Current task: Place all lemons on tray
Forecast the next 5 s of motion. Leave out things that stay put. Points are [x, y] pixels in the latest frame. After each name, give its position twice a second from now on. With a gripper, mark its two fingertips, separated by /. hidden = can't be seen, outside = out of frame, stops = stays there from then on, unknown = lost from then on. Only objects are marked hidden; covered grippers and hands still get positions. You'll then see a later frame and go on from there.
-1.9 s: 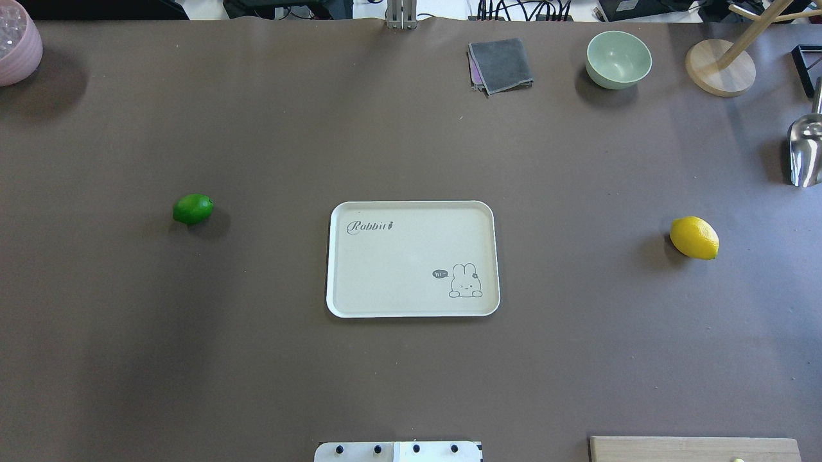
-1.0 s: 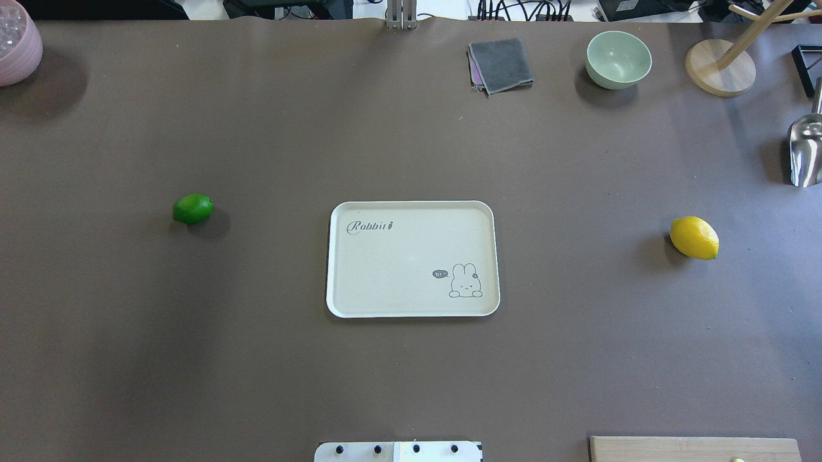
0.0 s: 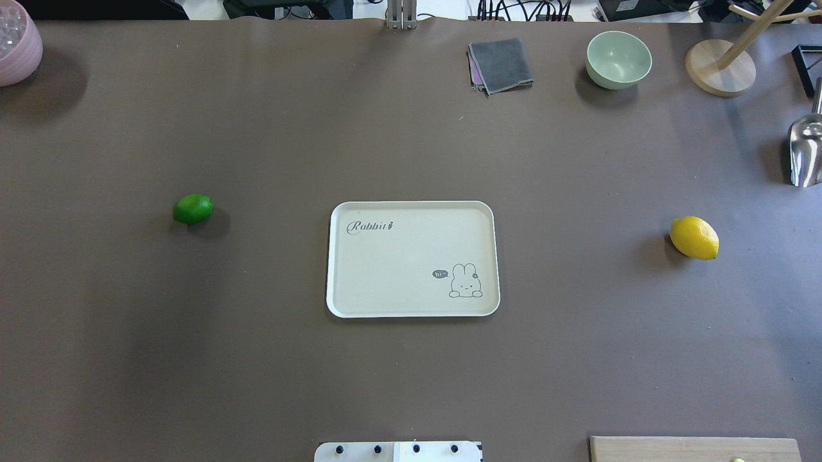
green lime: [193, 209] [193, 209] [193, 209] [193, 209] [193, 209] [193, 209] [195, 208] [215, 206] [291, 221] [355, 237] [378, 245]
robot's left gripper: outside outside outside [68, 161]/[94, 191] [156, 181]/[185, 208] [177, 186]/[204, 211] [186, 193]/[208, 214] [206, 189]/[222, 199] [284, 198]/[304, 203] [349, 228]/[370, 230] [350, 226]/[392, 230]
robot's right gripper: outside outside [772, 190]/[816, 174] [750, 199]/[793, 184] stops

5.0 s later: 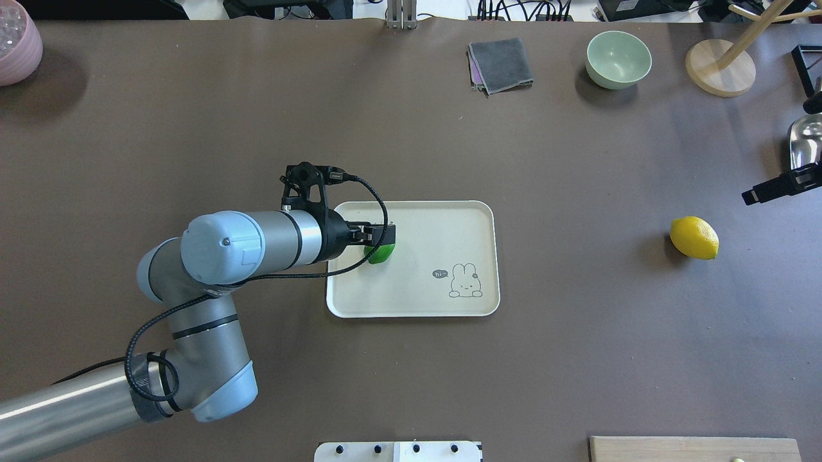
green lime: [379, 245] [387, 249] [391, 247] stops
yellow lemon: [695, 237] [695, 237] [695, 237] [695, 237] [686, 234] [666, 227] [618, 221] [510, 231] [453, 237] [444, 234] [443, 226]
robot's left gripper: [348, 225]/[390, 229] [232, 173]/[274, 189] [132, 139]/[168, 165] [126, 138]/[161, 165] [128, 139]/[164, 165] [129, 139]/[164, 165] [129, 140]/[164, 166] [131, 140]/[166, 167] [133, 140]/[167, 167] [117, 146]/[153, 173] [62, 147]/[97, 177]
robot's right gripper: [748, 199]/[792, 184] [742, 198]/[785, 182] [714, 225]/[755, 206] [695, 250]/[733, 229] [675, 252]/[709, 232] [658, 241]/[683, 226] [560, 229]/[590, 221] [467, 237]/[498, 236] [434, 232]/[466, 232] [440, 200]/[487, 200] [523, 183]/[568, 176]

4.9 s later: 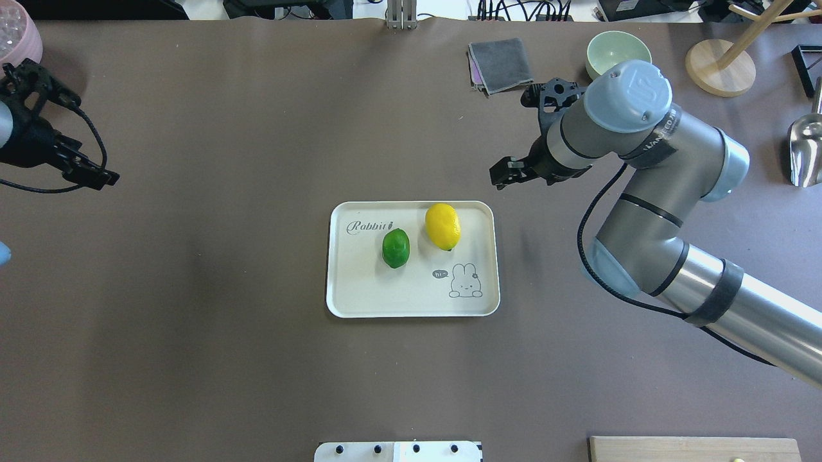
robot's left gripper: [79, 149]/[114, 178] outside outside outside outside outside outside outside stops
robot's right gripper: [503, 185]/[548, 180] [619, 169]/[665, 156] [777, 153]/outside outside outside outside outside outside outside outside outside

